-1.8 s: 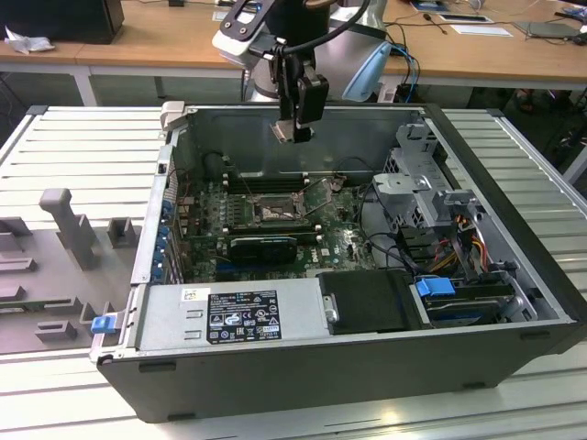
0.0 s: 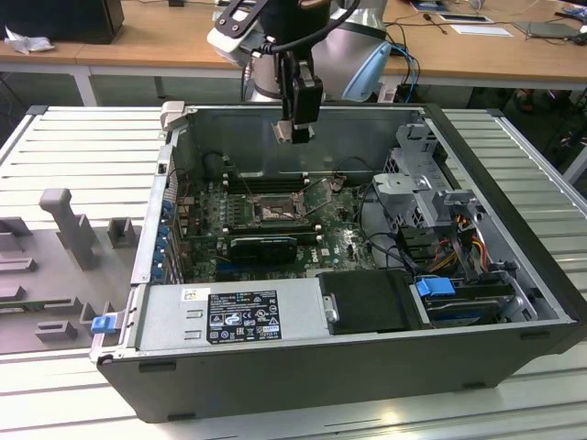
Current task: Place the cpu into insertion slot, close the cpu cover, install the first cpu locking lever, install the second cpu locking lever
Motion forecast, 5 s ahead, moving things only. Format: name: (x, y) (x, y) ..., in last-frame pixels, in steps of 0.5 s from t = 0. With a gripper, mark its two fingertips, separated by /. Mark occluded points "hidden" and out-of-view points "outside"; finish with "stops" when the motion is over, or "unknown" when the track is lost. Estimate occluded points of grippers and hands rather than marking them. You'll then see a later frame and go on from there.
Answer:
silver square CPU: (293, 131) (294, 131) (294, 132) (294, 132) (294, 132) (294, 134) (294, 139) (294, 146) (293, 152) (292, 158) (291, 162)
gripper: (299, 143)/(292, 124) (299, 143)/(292, 124) (299, 144)/(293, 125) (298, 144)/(294, 125) (297, 144)/(295, 125) (297, 146)/(295, 127) (296, 150)/(295, 131) (296, 158)/(294, 139) (294, 165)/(292, 145) (294, 170)/(291, 150) (293, 175)/(291, 155)

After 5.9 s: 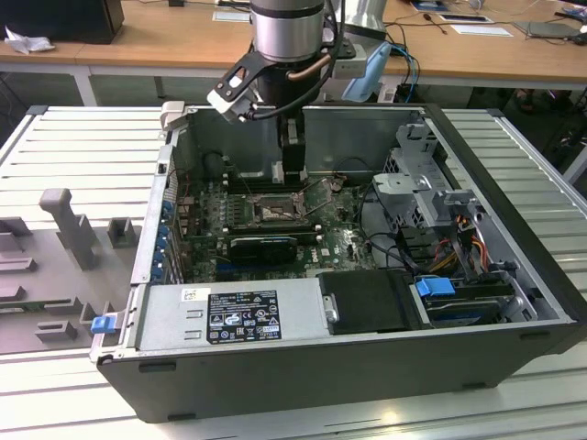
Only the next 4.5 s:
silver square CPU: (290, 172) (290, 176) (289, 178) (289, 179) (289, 181) (289, 183) (289, 185) (288, 187) stops
gripper: (292, 183)/(290, 164) (291, 188)/(290, 169) (291, 189)/(289, 170) (291, 191)/(289, 171) (291, 193)/(289, 173) (291, 195)/(289, 175) (291, 196)/(289, 177) (290, 198)/(288, 179) (290, 201)/(288, 182) (289, 203)/(287, 184)

